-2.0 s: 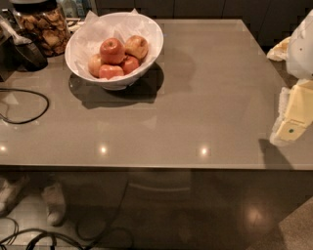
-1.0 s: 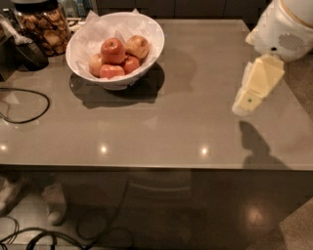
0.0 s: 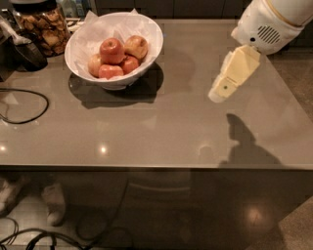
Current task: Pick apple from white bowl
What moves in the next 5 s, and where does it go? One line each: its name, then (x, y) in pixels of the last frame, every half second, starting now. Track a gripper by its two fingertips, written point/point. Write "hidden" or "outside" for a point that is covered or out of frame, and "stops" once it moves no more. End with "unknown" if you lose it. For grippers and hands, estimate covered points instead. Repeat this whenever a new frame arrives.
robot gripper: (214, 98)/(233, 34) (200, 86)/(224, 26) (187, 74)/(215, 18) (169, 70)/(198, 19) (151, 67)/(182, 20) (136, 64)/(169, 21) (129, 64)/(161, 21) (117, 61)/(148, 21) (112, 59)/(142, 21) (110, 57)/(139, 20) (108, 56)/(136, 20)

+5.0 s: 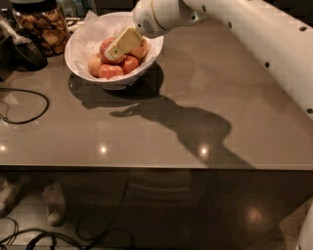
robot gripper: (108, 56)/(136, 20) (109, 61)/(136, 24) (108, 63)/(134, 27) (106, 66)/(128, 29) (105, 66)/(124, 30) (105, 64)/(121, 31) (105, 60)/(119, 33) (106, 57)/(117, 36) (106, 57)/(116, 37) (107, 56)/(116, 36) (108, 52)/(118, 33)

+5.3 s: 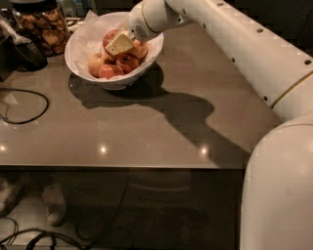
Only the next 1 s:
red apple: (116, 43) (114, 38) (112, 36)
robot gripper: (109, 50)/(119, 31) (107, 43)/(117, 25) (105, 41)/(115, 22)

